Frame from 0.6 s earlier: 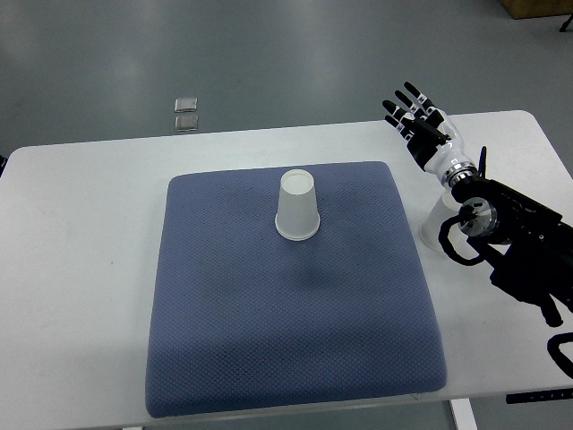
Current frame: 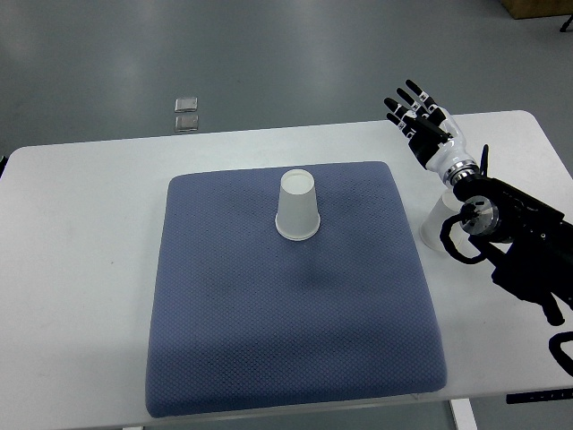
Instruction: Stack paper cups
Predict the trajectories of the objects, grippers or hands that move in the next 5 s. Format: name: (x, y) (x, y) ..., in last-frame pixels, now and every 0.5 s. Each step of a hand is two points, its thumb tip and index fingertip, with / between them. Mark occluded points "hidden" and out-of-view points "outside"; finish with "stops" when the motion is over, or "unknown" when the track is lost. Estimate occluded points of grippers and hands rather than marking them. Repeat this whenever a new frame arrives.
white paper cup: (446, 220) (446, 220) (446, 220) (446, 220) (446, 220) (446, 220) (446, 220) (443, 221) (440, 221) (436, 215) (426, 187)
five-fingered robot hand: (404, 119)/(408, 82) (402, 107)/(407, 68) (401, 95)/(405, 55) (423, 126)/(411, 83) (451, 168)/(419, 123) (468, 202)/(423, 157) (469, 226)/(420, 186) (462, 229)/(421, 197) (454, 228)/(422, 203) (447, 221)/(421, 201) (437, 192)/(410, 173)

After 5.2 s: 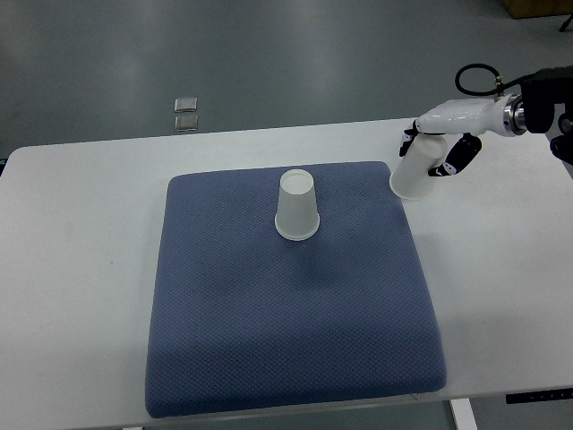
white paper cup: (417, 168) (366, 119) (310, 153) (304, 160) (301, 162) (300, 165) (298, 187) (297, 202) stops
five-fingered robot hand: (430, 173)/(401, 154) (380, 124)/(346, 107) (323, 156)/(286, 144) (316, 163)/(279, 151) (313, 165)/(278, 154) (311, 169)/(277, 157) (315, 177)/(276, 161) (325, 169)/(285, 145) (331, 130)/(303, 92) (358, 93)/(353, 52) (390, 76)/(400, 40)

